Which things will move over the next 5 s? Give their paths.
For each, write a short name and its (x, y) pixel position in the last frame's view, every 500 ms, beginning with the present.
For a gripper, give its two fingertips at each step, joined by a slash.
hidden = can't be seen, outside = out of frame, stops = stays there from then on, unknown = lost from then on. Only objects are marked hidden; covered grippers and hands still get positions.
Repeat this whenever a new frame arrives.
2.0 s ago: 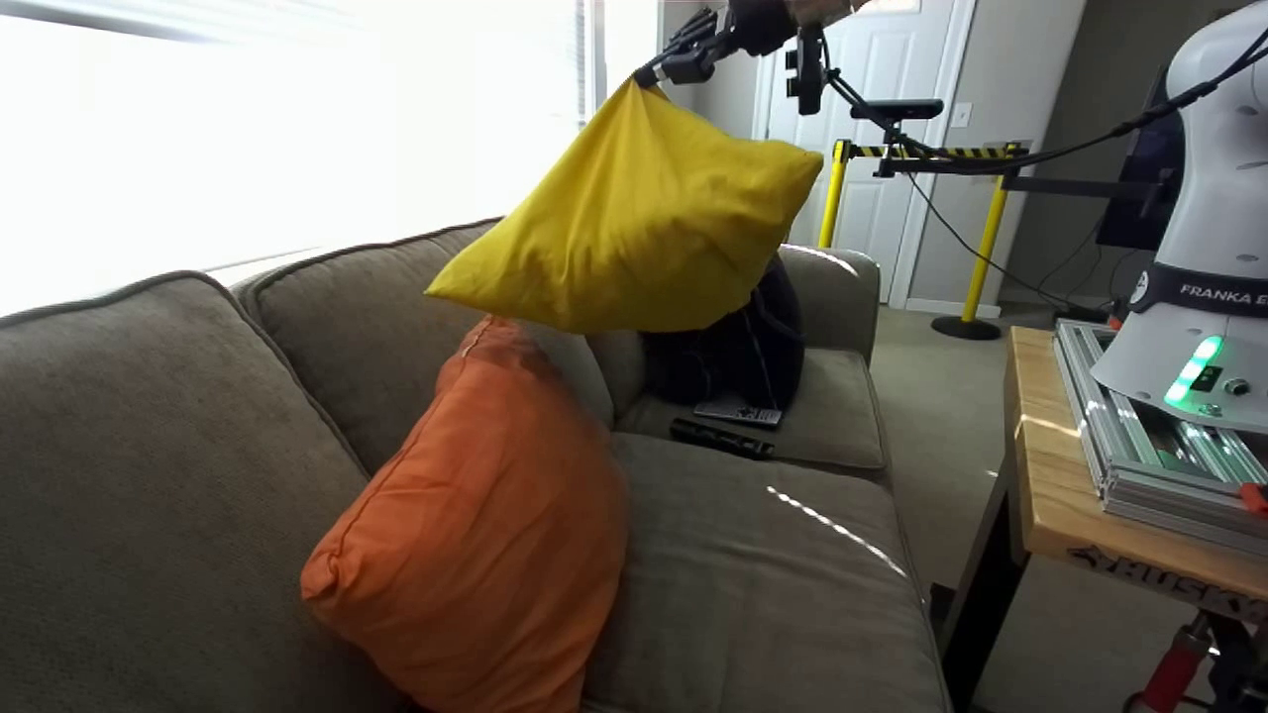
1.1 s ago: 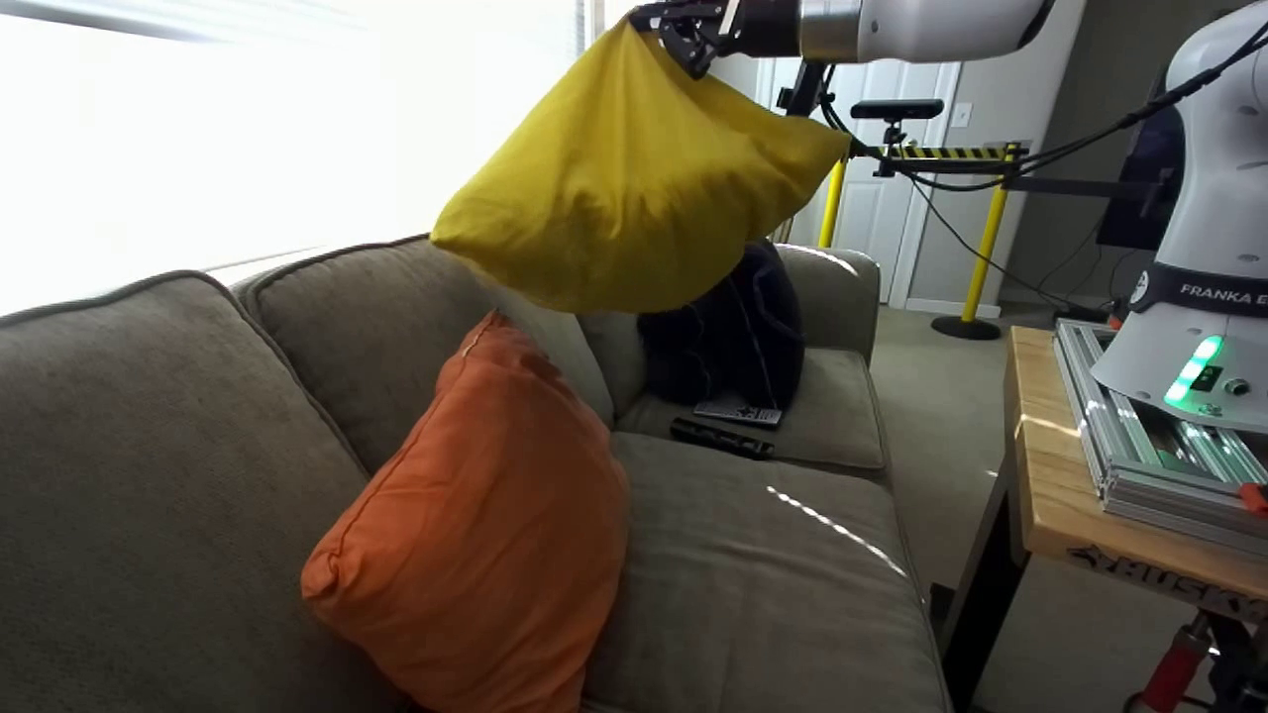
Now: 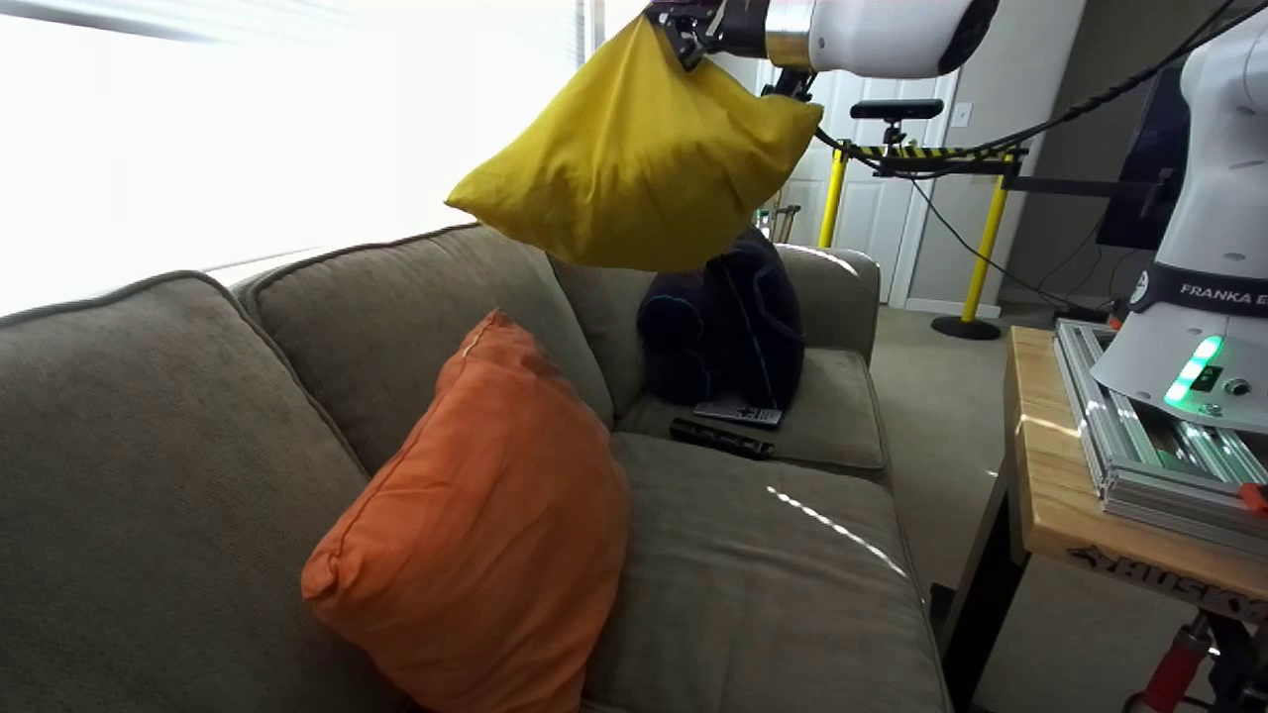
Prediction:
yellow pillow: (638, 158) (633, 202) (626, 235) (610, 238) (597, 242) (599, 267) (602, 292) (615, 309) (628, 326) (640, 343) (657, 397)
gripper: (649, 8)/(648, 10) (647, 44)/(647, 45) (630, 106)/(629, 107) (627, 101)/(626, 102) (624, 105)/(623, 107) (636, 152)/(635, 153) (639, 172)/(638, 173) (648, 203)/(647, 204) (663, 224)/(663, 225) (673, 252)/(673, 253) (677, 259)/(675, 272)

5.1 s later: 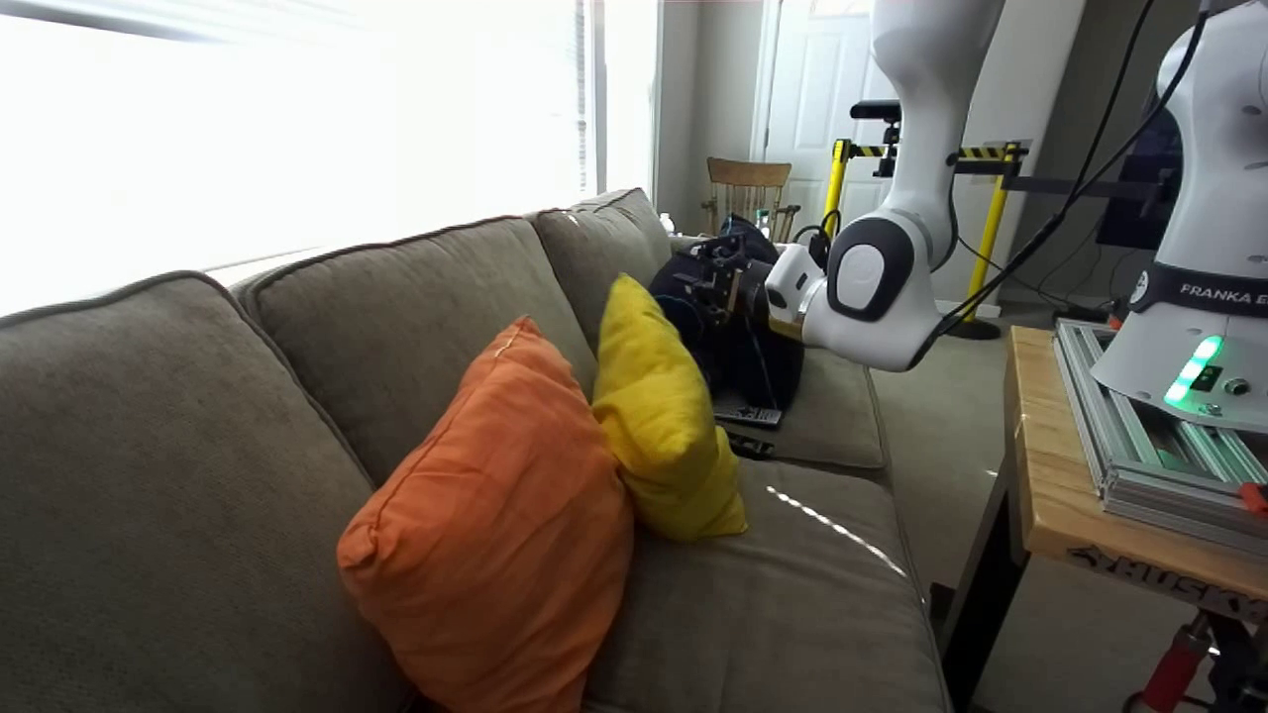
yellow pillow: (662, 414) (724, 434) (761, 446) stops
gripper: (678, 255)/(675, 276) (686, 238)/(677, 289) (675, 216)/(663, 274) (669, 201)/(664, 259) (710, 223)/(716, 272) (760, 254)/(773, 297) (762, 252)/(771, 296) (754, 286)/(746, 330) (744, 321)/(726, 359) (745, 322)/(727, 361) (743, 351)/(726, 388)

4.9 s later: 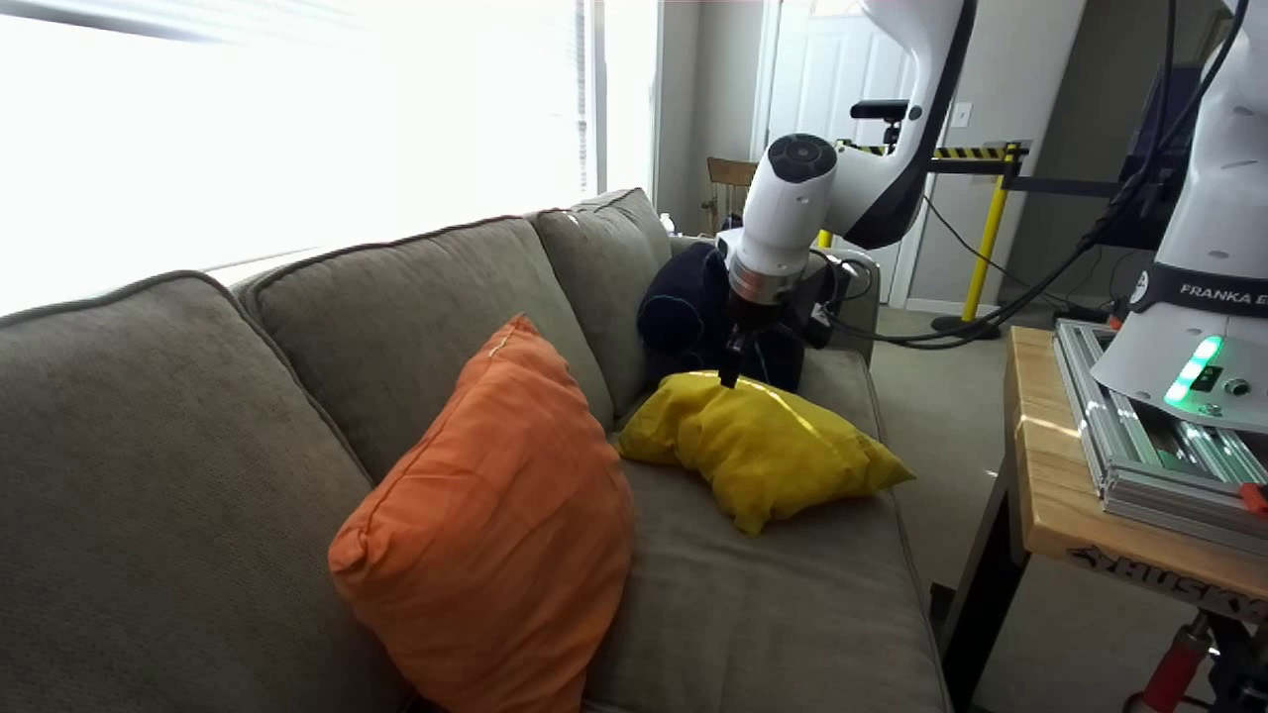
yellow pillow: (761, 446) (761, 446) (761, 446) (761, 447) (759, 446) (756, 437) (755, 422) (717, 376) (713, 343) (695, 341) (688, 341)
gripper: (744, 346)/(726, 383) (743, 370)/(727, 407) (745, 388)/(721, 423) (748, 398)/(726, 434) (741, 410)/(730, 427) (730, 368)/(730, 368) (741, 339)/(741, 339) (730, 275)/(730, 275) (720, 237)/(719, 237) (710, 228)/(709, 228) (702, 229)/(701, 229)

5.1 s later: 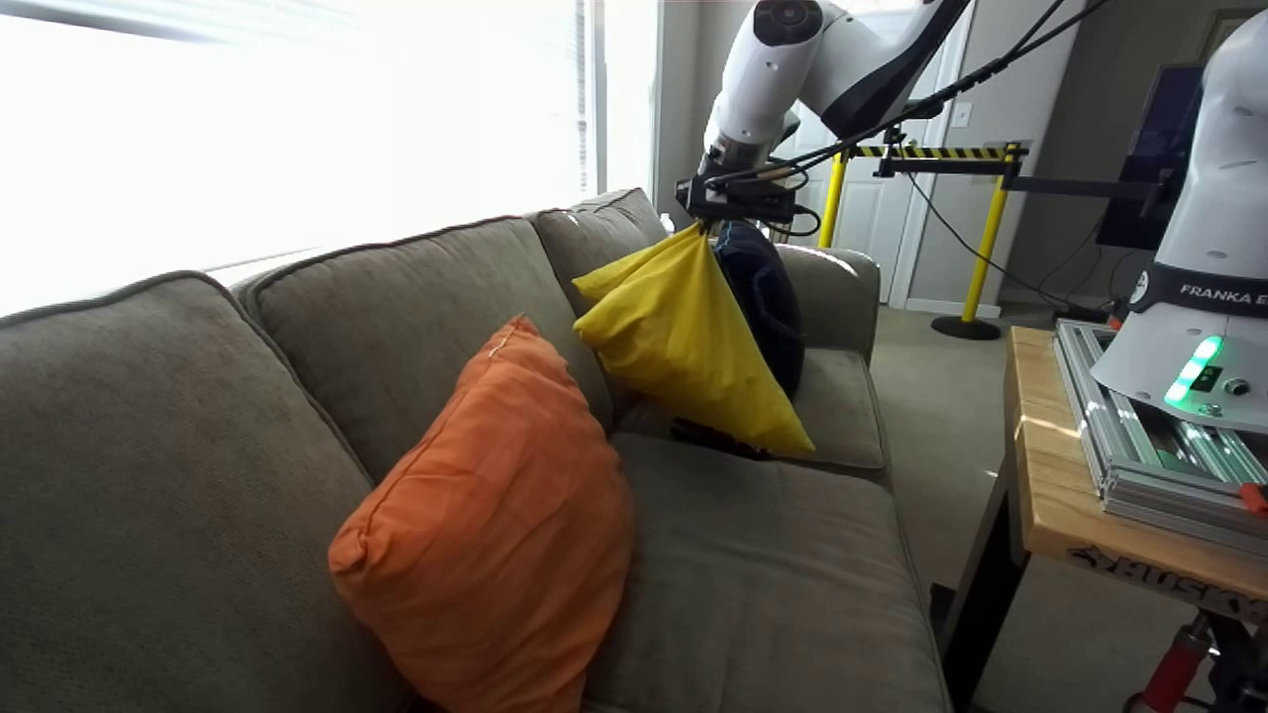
yellow pillow: (689, 341) (691, 343) (664, 321) (618, 285) (611, 289) (606, 304) (604, 321) (604, 331) (604, 336) (604, 345) (609, 358)
gripper: (702, 229)/(701, 229) (697, 231)/(697, 230) (679, 215)/(678, 215) (637, 170)/(636, 170) (627, 172)/(627, 171) (624, 192)/(624, 192) (617, 204)/(616, 204) (618, 227)/(617, 227) (624, 232)/(624, 232) (633, 242)/(633, 242) (644, 260)/(643, 260)

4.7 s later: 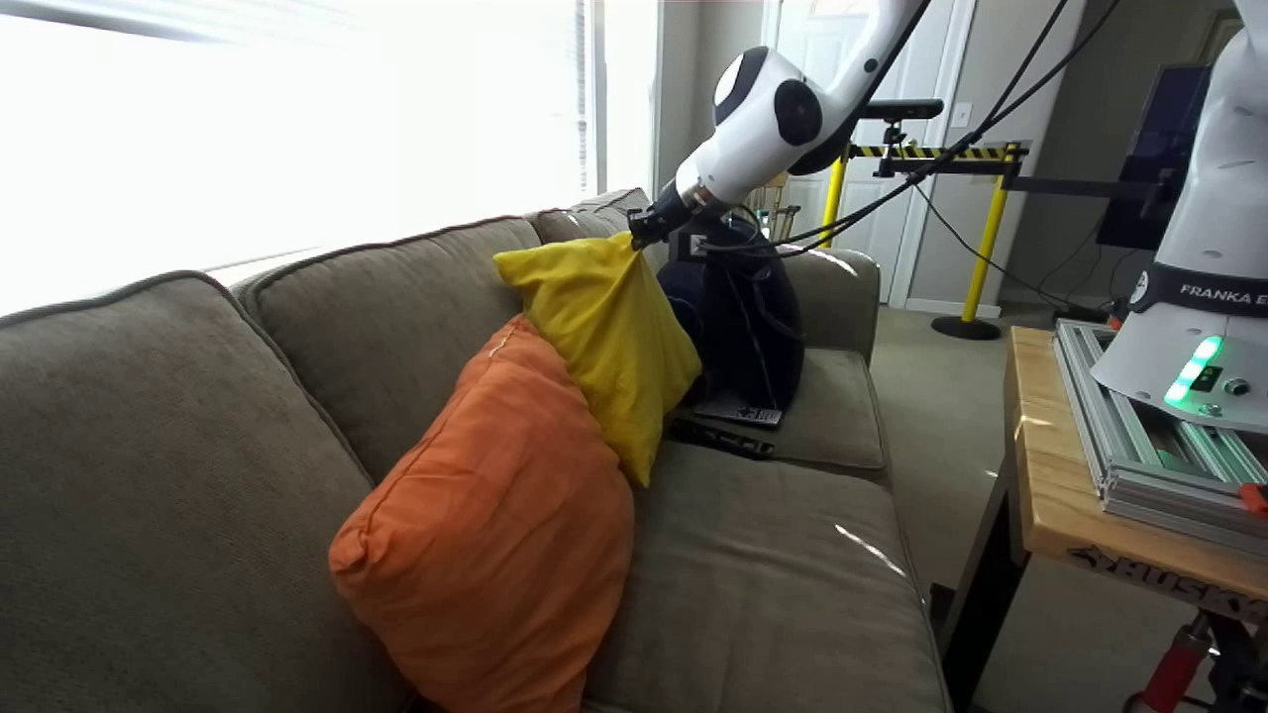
yellow pillow: (604, 349) (612, 363) (628, 368) (638, 375) (641, 372) (642, 374) (641, 386) (641, 400) (640, 414) stops
gripper: (635, 246)/(634, 245) (649, 265)/(649, 265) (660, 263)/(660, 263) (660, 271)/(659, 271) (652, 267)/(651, 267) (652, 270)/(652, 270) (654, 268)/(653, 268) (666, 261)/(643, 260) (680, 261)/(632, 259) (703, 216)/(661, 214) (754, 218)/(725, 218)

